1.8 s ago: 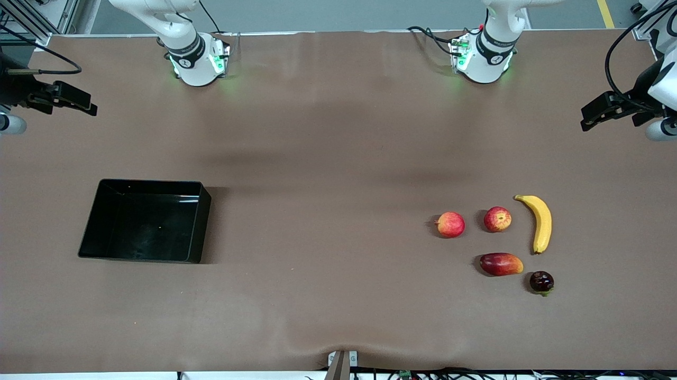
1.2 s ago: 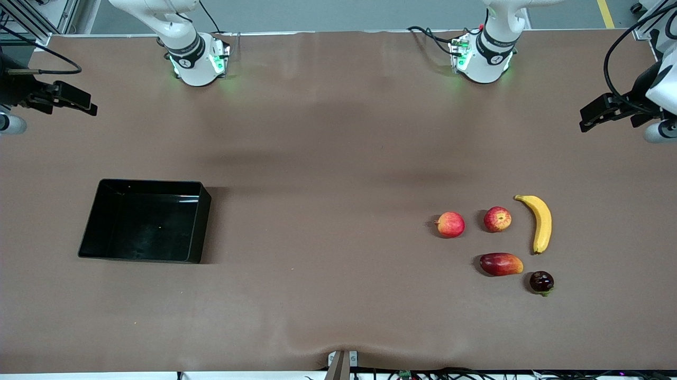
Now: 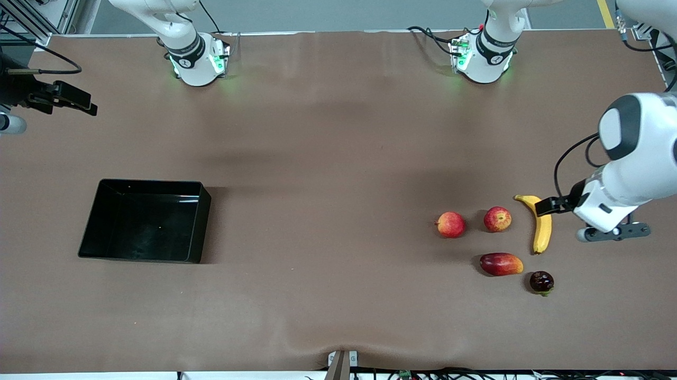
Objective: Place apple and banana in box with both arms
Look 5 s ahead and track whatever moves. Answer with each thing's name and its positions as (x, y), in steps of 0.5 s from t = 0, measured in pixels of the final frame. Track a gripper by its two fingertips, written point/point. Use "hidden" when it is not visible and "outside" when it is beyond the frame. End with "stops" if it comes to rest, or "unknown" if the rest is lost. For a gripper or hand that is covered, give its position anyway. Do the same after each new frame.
black box: (145, 221) (145, 221) (145, 221) (145, 221) (145, 221) (145, 221) (145, 221) (148, 219) (154, 214) (190, 209) (261, 202)
red apple: (497, 220) (497, 220) (497, 220) (497, 220) (497, 220) (507, 220) (526, 214) (542, 210) (552, 211) (559, 212) (563, 207)
robot's left gripper: (539, 214)/(573, 210) (512, 217)/(542, 214) (500, 222)/(530, 220) (488, 223)/(516, 220) (485, 218)/(508, 216) (492, 222)/(513, 220) (518, 207)/(543, 205) (527, 204)/(554, 202) (537, 206)/(565, 204) (539, 208)/(568, 205) (543, 201)/(572, 198)
robot's right gripper: (54, 110)/(95, 111) (57, 111)/(97, 113) (65, 145)/(101, 149) (73, 190)/(106, 194) (64, 214)/(94, 214) (82, 214)/(109, 214) (90, 215)/(109, 214) (100, 216)/(101, 215) (89, 220)/(91, 220) (133, 215)/(135, 215) (205, 205)/(206, 205)

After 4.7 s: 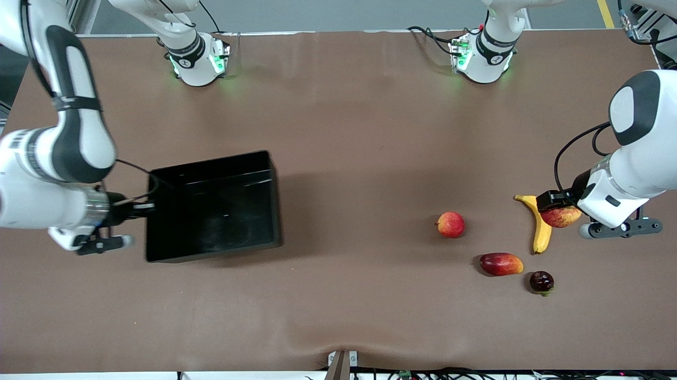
black box: (214, 206) (284, 201) (338, 203) (372, 199) stops
red apple: (561, 213) (564, 204) (567, 198) (568, 193) (566, 185) (554, 181) (501, 188) (439, 197) hidden hidden (394, 204)
robot's left gripper: (541, 208)/(570, 206) (543, 198)/(573, 196) (547, 194)/(577, 191) (547, 189)/(577, 183) (547, 181)/(576, 173) (537, 179)/(566, 172) (496, 178)/(525, 172) (414, 197)/(439, 188) (381, 205)/(402, 196) (381, 207)/(402, 198) (410, 222)/(440, 210)
robot's right gripper: (158, 212)/(159, 212) (229, 202)/(230, 202) (284, 196)/(286, 196) (321, 188)/(323, 188) (312, 191)/(329, 192) (281, 193)/(311, 196) (203, 201)/(234, 201) (149, 200)/(179, 199) (118, 191)/(149, 187) (100, 180)/(136, 175) (74, 164)/(113, 159)

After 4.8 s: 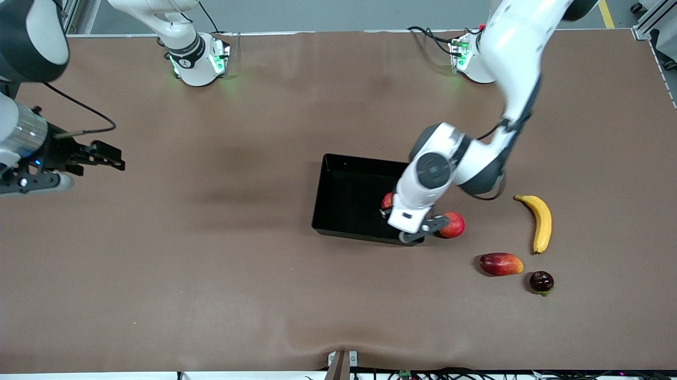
yellow banana: (540, 221) (540, 221) (540, 221) (540, 221) (540, 221) (540, 216) (493, 200) (411, 194) (376, 197) (353, 199) (351, 201)
robot's left gripper: (384, 218)/(411, 207) (492, 220)/(525, 210) (531, 229)/(562, 221) (537, 227)/(565, 223) (535, 225)/(550, 223) (542, 215)/(555, 214) (491, 201)/(503, 197) (399, 192)/(410, 186) (362, 195)/(373, 190) (351, 200)/(361, 196) (343, 207)/(360, 200)
robot's right gripper: (85, 172)/(123, 167) (64, 153)/(104, 148) (38, 134)/(81, 131) (36, 124)/(79, 123) (37, 126)/(79, 127) (43, 129)/(85, 129) (44, 132)/(86, 131) (44, 130)/(85, 129) stops

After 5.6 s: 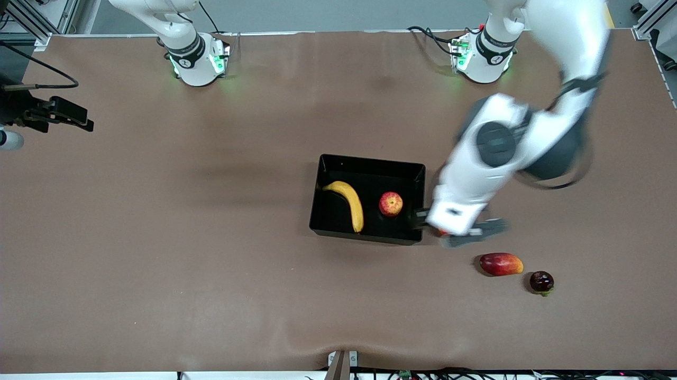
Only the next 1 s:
robot's left gripper: (423, 226)/(457, 215) (550, 190)/(594, 180) (592, 149)/(641, 143)

